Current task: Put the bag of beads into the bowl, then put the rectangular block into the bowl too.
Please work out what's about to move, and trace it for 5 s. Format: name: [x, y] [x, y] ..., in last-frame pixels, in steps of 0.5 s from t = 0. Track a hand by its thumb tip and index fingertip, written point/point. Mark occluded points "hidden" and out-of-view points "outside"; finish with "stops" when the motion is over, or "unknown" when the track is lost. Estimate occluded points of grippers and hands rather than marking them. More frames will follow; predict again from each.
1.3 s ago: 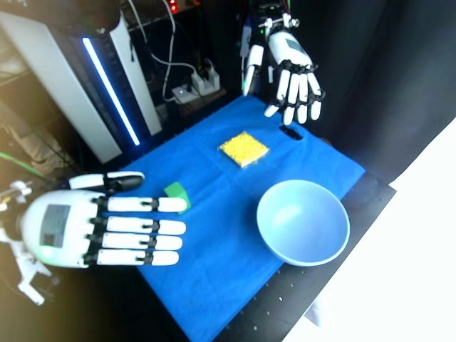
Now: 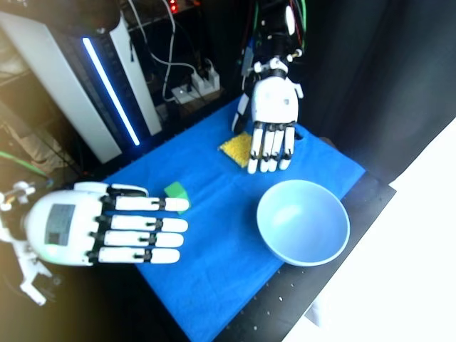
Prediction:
bag of yellow beads: [244, 149] [249, 144] [271, 126] [301, 177] [298, 223] [294, 231] stops
green rectangular block: [177, 197] [177, 197] [177, 197] [177, 197] [177, 197] hidden hidden hidden hidden hidden [252, 177]
left robot hand: [147, 193]/[188, 204] [146, 194]/[187, 207] [149, 196]/[188, 211] [157, 196]/[197, 205] [159, 194]/[200, 198] [161, 190]/[203, 194] [164, 187]/[207, 191] [167, 184]/[211, 188] [169, 186]/[202, 190] [184, 184]/[209, 185] [229, 164]/[257, 158]
right robot hand: [235, 132]/[252, 172] [247, 136]/[258, 157] [271, 118]/[276, 140] [297, 164]/[320, 193] [286, 166]/[338, 205] [267, 146]/[319, 182] [252, 127]/[295, 156] [236, 108]/[271, 130] [235, 110]/[270, 132] [236, 111]/[272, 134] [240, 107]/[283, 127]

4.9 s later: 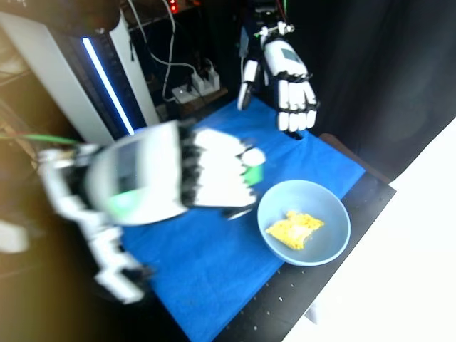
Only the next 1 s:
green rectangular block: [249, 171] [266, 199] [283, 226]
left robot hand: [235, 165]/[262, 157] [205, 158]/[235, 160] [175, 152]/[208, 162]
right robot hand: [241, 109]/[283, 130] [238, 100]/[281, 116] [235, 91]/[279, 102]

